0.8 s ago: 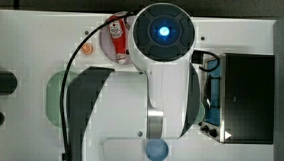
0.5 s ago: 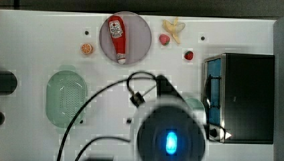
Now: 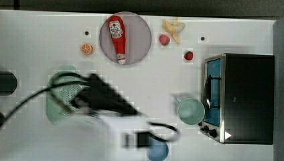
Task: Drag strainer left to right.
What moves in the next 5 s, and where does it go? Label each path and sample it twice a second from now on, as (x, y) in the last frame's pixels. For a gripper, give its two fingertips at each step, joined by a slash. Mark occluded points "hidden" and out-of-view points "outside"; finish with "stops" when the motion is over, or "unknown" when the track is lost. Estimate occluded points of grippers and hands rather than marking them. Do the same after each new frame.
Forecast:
green oval strainer: (67, 99) (67, 99) (67, 99) (67, 99) (67, 99) (67, 99) (76, 98) (96, 96) (118, 94) (134, 95) (143, 97)
gripper: (123, 122)/(96, 98) (61, 124)/(43, 106) (51, 117)/(46, 95) (63, 116)/(61, 96) (67, 115)/(67, 96) (79, 111)/(79, 93) (91, 109)/(92, 91) (106, 109)/(107, 91) (132, 103)/(133, 86) (145, 109)/(145, 91) (156, 105)/(155, 88)

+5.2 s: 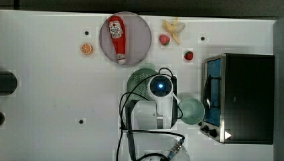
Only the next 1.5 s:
gripper: (158, 104)/(159, 87) (162, 103)/(162, 85) (153, 108)/(147, 86) (166, 121)/(149, 90)

